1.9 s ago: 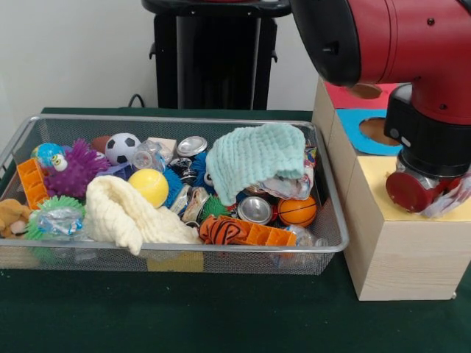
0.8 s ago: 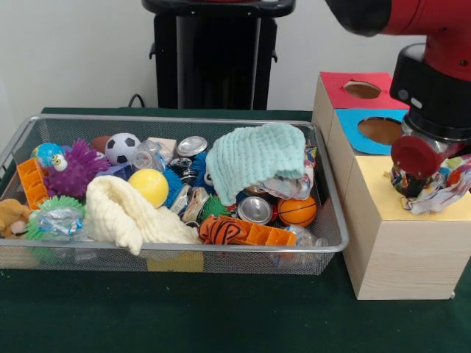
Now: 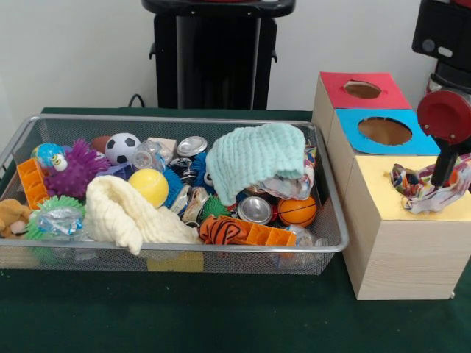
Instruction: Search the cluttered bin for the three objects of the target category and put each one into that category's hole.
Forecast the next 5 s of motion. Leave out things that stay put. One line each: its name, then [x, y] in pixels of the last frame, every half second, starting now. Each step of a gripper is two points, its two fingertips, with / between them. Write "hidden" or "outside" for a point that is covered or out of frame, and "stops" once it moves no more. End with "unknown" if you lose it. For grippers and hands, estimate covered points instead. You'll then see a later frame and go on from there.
colorful polka-dot cloth: [431, 185] [431, 185] [431, 185] [428, 185] [425, 187] [423, 188] [421, 186] [418, 184] [416, 184] [415, 190] [412, 200]
gripper: [435, 184]/[435, 184] [469, 187]/[469, 187] [470, 190]/[470, 190] [460, 199]/[460, 199] [442, 205]/[442, 205] [438, 205]/[438, 205] [435, 204]/[435, 204] [422, 197]/[422, 197] [413, 192]/[413, 192] [416, 202]/[416, 202] [415, 226]/[415, 226]

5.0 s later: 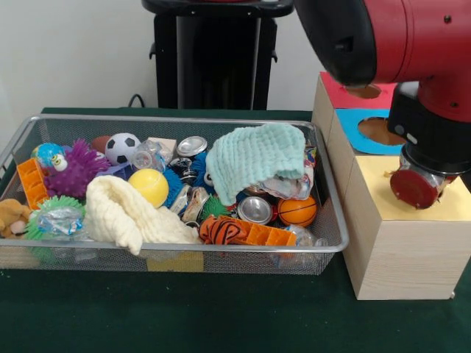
colorful polka-dot cloth: [412, 200] [412, 202] [414, 193] [412, 184] stops
gripper: [415, 225]/[415, 225] [414, 233]/[414, 233] [413, 199]/[413, 199] [428, 152]/[428, 152] [412, 163]/[412, 163] [292, 179]/[292, 179] [211, 164]/[211, 164] [231, 149]/[231, 149] [271, 144]/[259, 151] [280, 144]/[263, 157] [286, 152]/[273, 165]

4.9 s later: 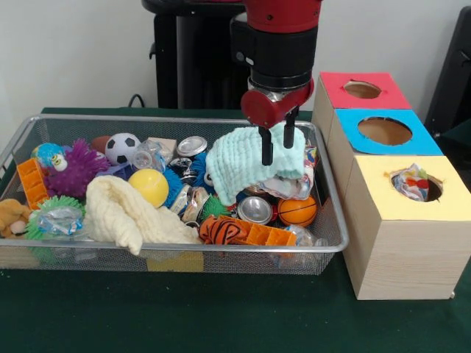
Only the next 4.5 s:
mint green cloth: [254, 158] [254, 160] [252, 160] [252, 160] [229, 146] [193, 152] [169, 170] [219, 190] [271, 217] [292, 202]
colorful polka-dot cloth: [288, 175] [290, 175] [290, 172] [288, 177] [254, 158] [219, 159] [201, 173] [258, 195] [318, 200] [341, 158]
crushed silver can: [254, 180] [254, 180] [254, 180] [254, 180] [252, 180] [242, 189] [231, 199] hidden [229, 190] [228, 190]
gripper: [284, 151]/[270, 164] [291, 156]/[278, 170] [283, 164]/[276, 173] [280, 172]/[280, 172] [261, 151]/[261, 151] [203, 136]/[203, 136] [185, 157]/[185, 157] [233, 177]/[233, 177] [303, 191]/[303, 191] [330, 153]/[330, 153]

